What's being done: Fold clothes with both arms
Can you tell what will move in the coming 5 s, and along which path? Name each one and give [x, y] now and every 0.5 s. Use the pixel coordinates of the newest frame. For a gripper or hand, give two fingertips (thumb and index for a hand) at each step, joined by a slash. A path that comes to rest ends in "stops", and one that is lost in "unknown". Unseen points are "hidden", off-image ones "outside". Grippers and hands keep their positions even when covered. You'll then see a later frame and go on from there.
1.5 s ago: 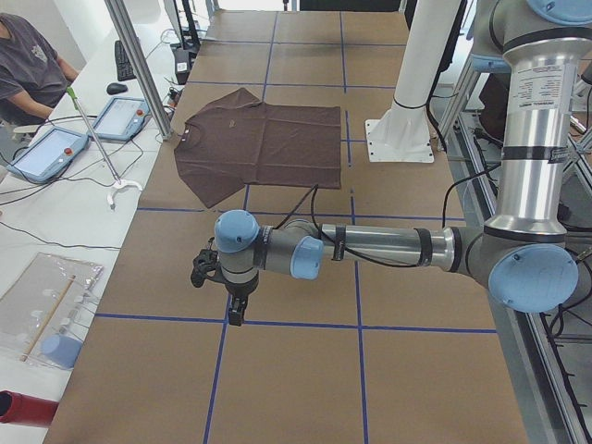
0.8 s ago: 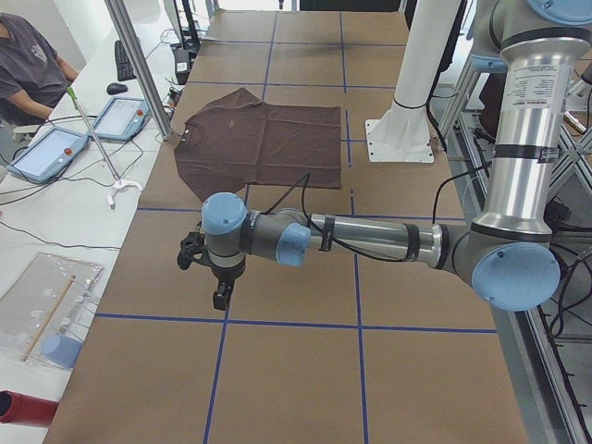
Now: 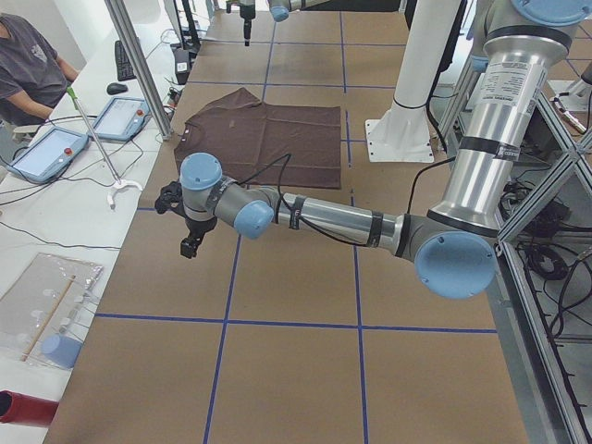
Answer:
robot's left gripper: [193, 254]/[210, 230] [190, 251]/[207, 226] [190, 249]/[207, 224] [190, 248]/[206, 223] [190, 248]/[206, 223] [190, 247]/[206, 222] [189, 247]/[205, 222] [189, 247]/[205, 222] [189, 246]/[205, 221] [187, 242]/[202, 217] [190, 212]/[201, 188]
robot's right gripper: [248, 48]/[249, 41] [238, 80]/[240, 72] [238, 90]/[240, 81] [241, 94]/[244, 85] [242, 94]/[244, 88] [243, 93]/[243, 92] [238, 92]/[238, 92] [227, 99]/[227, 98] [222, 113]/[222, 113] [222, 113]/[222, 111] [233, 96]/[236, 87]

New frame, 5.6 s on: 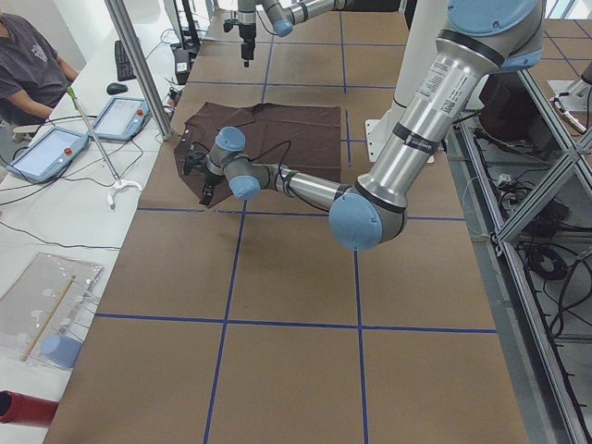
robot's left gripper: [202, 203]/[206, 182] [201, 208]/[204, 189] [203, 209]/[205, 191] [204, 209]/[207, 191] [204, 207]/[206, 195] [204, 205]/[205, 198] [205, 201]/[205, 201] [206, 202]/[206, 200] [206, 212]/[209, 194] stops

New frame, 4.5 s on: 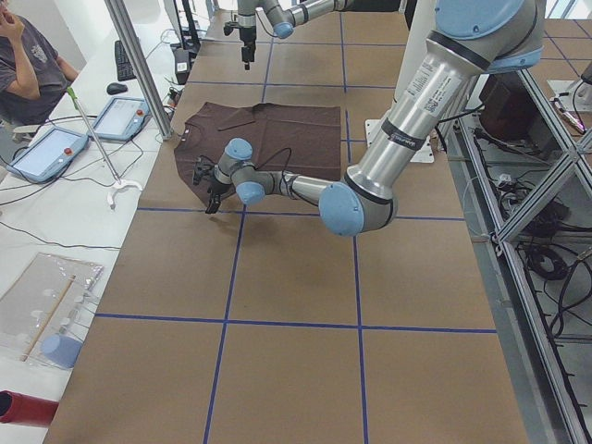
human hand on the left: [1, 22]/[4, 7] [1, 23]/[4, 8] [1, 23]/[4, 8] [1, 23]/[5, 8] [1, 22]/[4, 8] [1, 22]/[4, 8] [1, 22]/[4, 8] [7, 25]/[10, 13] [27, 37]/[32, 30] [48, 48]/[54, 48] [55, 60]/[61, 63]
robot's left gripper: [208, 212]/[210, 194] [208, 212]/[210, 195] [208, 209]/[209, 198] [209, 206]/[210, 201] [209, 201]/[209, 200] [211, 180]/[211, 180] [222, 147]/[222, 147] [226, 143]/[226, 142] [232, 141]/[232, 130] [254, 141]/[254, 122] [279, 130]/[280, 110]
robot's right gripper: [248, 71]/[253, 64] [248, 71]/[253, 63] [248, 71]/[253, 64] [249, 71]/[253, 64] [249, 71]/[253, 64] [249, 71]/[253, 63] [248, 70]/[253, 63] [249, 71]/[254, 63] [249, 70]/[254, 62] [267, 68]/[271, 61] [287, 65]/[291, 60]

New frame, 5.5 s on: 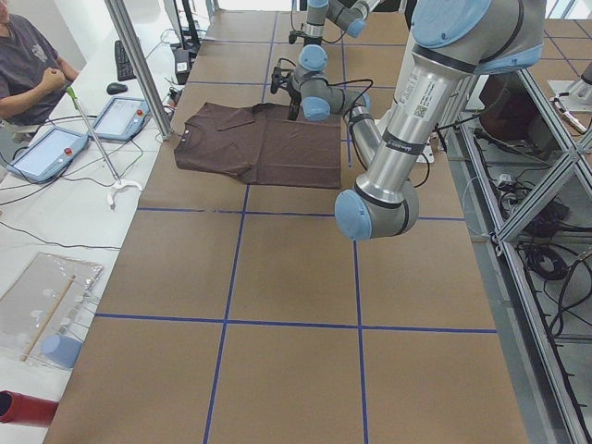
robot's left gripper: [289, 118]/[293, 97] [286, 109]/[292, 88] [289, 100]/[296, 78] [291, 105]/[297, 82] [291, 129]/[296, 108] [295, 152]/[298, 133] [295, 157]/[298, 138] [295, 154]/[298, 134] [294, 153]/[298, 134] [294, 154]/[298, 134] [297, 172]/[299, 153]
robot's right gripper: [307, 81]/[309, 74] [318, 91]/[320, 83] [324, 93]/[326, 86] [324, 93]/[326, 85] [326, 94]/[327, 86] [330, 101]/[332, 93] [330, 107]/[333, 98] [334, 111]/[336, 101] [335, 111]/[336, 105] [335, 108]/[335, 108] [335, 106]/[335, 106]

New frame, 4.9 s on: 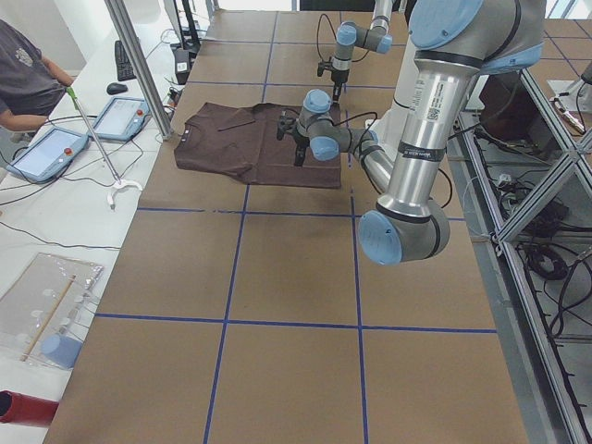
brown T-shirt: [261, 145] [261, 145] [262, 144] [262, 144] [262, 144] [262, 144] [262, 144] [262, 144] [263, 143] [264, 143] [278, 139]
robot's left gripper: [296, 167]/[298, 147] [306, 191]/[305, 171] [326, 194]/[319, 176] [334, 195]/[325, 177] [339, 192]/[330, 176] [341, 192]/[332, 177] [339, 191]/[332, 179] [338, 190]/[333, 181] [336, 186]/[335, 185] [337, 179]/[337, 179] [352, 159]/[352, 159]
robot's right gripper: [335, 107]/[335, 106] [335, 105]/[335, 105] [336, 105]/[336, 104] [336, 104]/[336, 104] [335, 104]/[335, 104] [335, 103]/[335, 103] [335, 103]/[335, 103] [335, 103]/[335, 103] [334, 103]/[335, 102] [333, 98]/[334, 97] [345, 84]/[345, 84]

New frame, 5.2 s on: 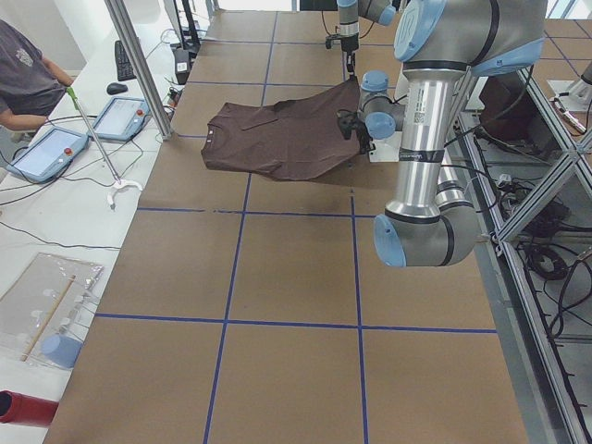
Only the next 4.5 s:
brown T-shirt: [285, 137] [298, 137] [291, 138] [281, 140] [270, 141] [266, 141] stops
robot's left gripper: [363, 153]/[363, 152] [377, 139]/[376, 139] [343, 138]/[343, 137] [301, 140]/[301, 139] [263, 149]/[263, 148] [247, 158]/[247, 157] [238, 166]/[238, 165] [235, 167]/[235, 166] [235, 163]/[235, 163] [232, 161]/[231, 149]
robot's right gripper: [353, 80]/[353, 80] [355, 76]/[355, 76] [321, 73]/[321, 73] [288, 73]/[288, 73] [267, 77]/[267, 77] [255, 81]/[255, 81] [249, 86]/[249, 85] [247, 85]/[248, 85] stops

